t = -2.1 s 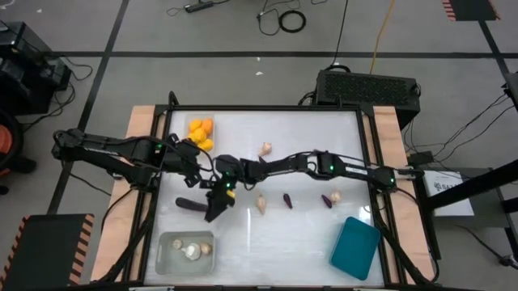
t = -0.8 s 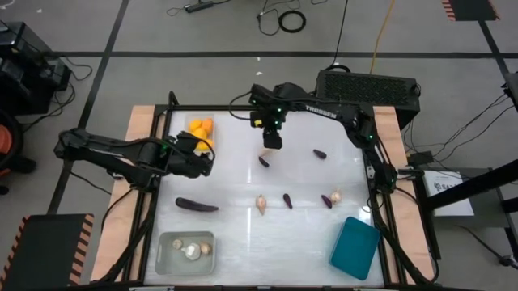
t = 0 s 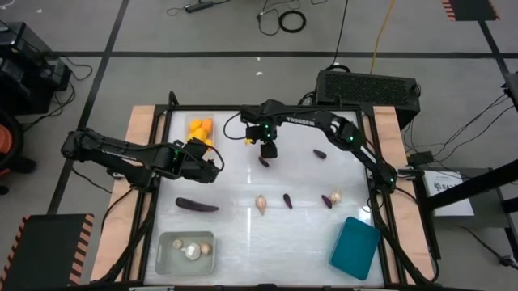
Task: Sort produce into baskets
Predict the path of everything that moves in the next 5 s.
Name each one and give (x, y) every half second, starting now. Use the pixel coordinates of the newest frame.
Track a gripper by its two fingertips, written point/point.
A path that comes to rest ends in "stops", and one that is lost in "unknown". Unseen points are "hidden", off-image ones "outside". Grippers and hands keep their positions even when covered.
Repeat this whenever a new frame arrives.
pinkish garlic bulb: hidden hidden hidden hidden hidden hidden (206, 248) (211, 239) (215, 231) stops
gray basket: (185, 253) (185, 253) (185, 253) (185, 253) (185, 253) (185, 253) (185, 253) (191, 245) (195, 240) stops
robot's left gripper: (201, 151)/(213, 160) (201, 152)/(213, 161) (201, 153)/(212, 163) (184, 149)/(194, 161) (183, 146)/(193, 158) (183, 139)/(194, 151) (182, 138)/(194, 148) (182, 142)/(193, 152) (182, 140)/(194, 150) (205, 145)/(215, 156) (240, 161)/(248, 174)
robot's right gripper: (267, 150)/(267, 141) (260, 153)/(260, 144) (258, 155)/(259, 150) (236, 198)/(236, 193) (212, 220)/(211, 214) (204, 232)/(202, 226) (207, 250)/(203, 244) (216, 250)/(209, 237) (234, 227)/(228, 215) (287, 202)/(285, 190) (317, 195)/(319, 185)

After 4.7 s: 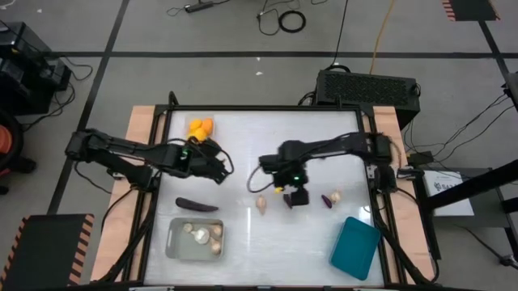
round beige garlic bulb: (335, 196) hidden hidden hidden hidden hidden (329, 183) (330, 183) (330, 184) hidden hidden
robot's left gripper: (214, 149)/(225, 160) (250, 165)/(257, 177) (253, 163)/(261, 174) (253, 162)/(260, 173) (253, 160)/(260, 171) (252, 160)/(259, 172) (251, 161)/(258, 172) (251, 160)/(258, 172) (251, 160)/(258, 172) (251, 160)/(258, 172) (242, 167)/(251, 176)
robot's right gripper: (303, 200)/(302, 189) (327, 194)/(331, 185) (333, 198)/(336, 189) (340, 201)/(345, 192) (339, 201)/(341, 197) (333, 188)/(336, 184) (325, 166)/(331, 160) (327, 172)/(342, 167) (326, 181)/(342, 178) (325, 185)/(337, 182) (314, 184)/(319, 182)

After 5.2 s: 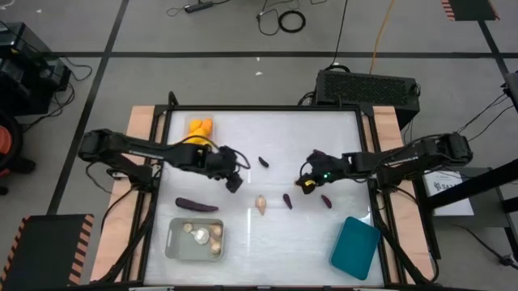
round beige garlic bulb: hidden (263, 188) (221, 223) (211, 232) stops
robot's left gripper: (231, 170)/(240, 179) (210, 179)/(218, 192) (203, 191)/(209, 205) (203, 191)/(209, 205) (203, 190)/(210, 203) (204, 184)/(212, 197) (204, 183)/(213, 196) (206, 188)/(214, 201) (219, 178)/(225, 190) stops
robot's right gripper: (296, 183)/(300, 181) (260, 190)/(263, 185) (212, 228)/(215, 221) (212, 239)/(216, 229) (233, 232)/(237, 216) (261, 211)/(267, 196) (271, 187)/(279, 172) (273, 172)/(286, 159) (269, 183)/(281, 173) (260, 196)/(272, 188) (255, 203)/(266, 195)

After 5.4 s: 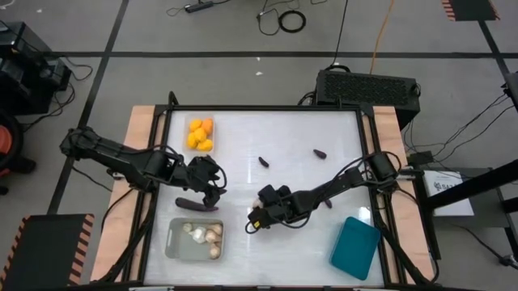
pointed beige garlic bulb: (259, 205) hidden (249, 216) (224, 227) (206, 239) (201, 246) (199, 248) stops
robot's left gripper: (220, 178)/(226, 191) (222, 182)/(228, 195) (221, 182)/(227, 195) (215, 180)/(219, 195) (209, 182)/(211, 197) (206, 184)/(208, 199) (213, 186)/(215, 201) (212, 192)/(216, 206) (215, 191)/(221, 204) (217, 189)/(223, 201) (219, 188)/(225, 202)
robot's right gripper: (253, 207)/(264, 199) (257, 212)/(265, 205) (244, 220)/(248, 214) (216, 231)/(218, 223) (196, 240)/(200, 230) (216, 236)/(222, 221) (270, 205)/(280, 195) (285, 199)/(294, 190) (281, 203)/(290, 195) (287, 203)/(295, 196) (293, 203)/(303, 196)

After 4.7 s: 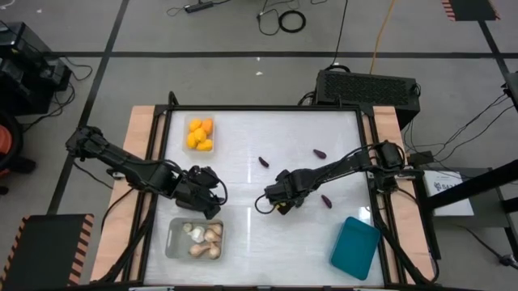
robot's left gripper: (218, 187)/(224, 199) (219, 191)/(225, 205) (219, 195)/(223, 210) (218, 196)/(224, 210) (219, 196)/(224, 210) (226, 199)/(231, 212) (228, 199)/(233, 213) (236, 197)/(241, 210) stops
robot's right gripper: (292, 198)/(299, 191) (294, 203)/(305, 196) (294, 207)/(306, 201) (295, 206)/(303, 202) (288, 213)/(292, 210) (305, 223)/(308, 219) (331, 243)/(333, 239) (361, 263)/(364, 259) (362, 265)/(364, 262) (355, 261)/(359, 259) (347, 260)/(351, 258)

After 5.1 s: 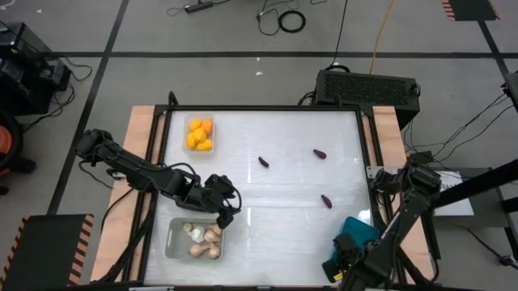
teal basket: (355, 248) (339, 241) (327, 233) (326, 233) (326, 236) (326, 238) (326, 238) (326, 238) (326, 238) (326, 235) (325, 230)
robot's right gripper: (343, 260)/(347, 258) (320, 249)/(324, 246) (308, 228)/(311, 225) (316, 238)/(319, 235) (325, 249)/(328, 245) (327, 247)/(330, 243) (326, 244)/(329, 241) (319, 247)/(325, 239) (309, 237)/(314, 230) (308, 222)/(308, 222) (308, 226)/(308, 226)

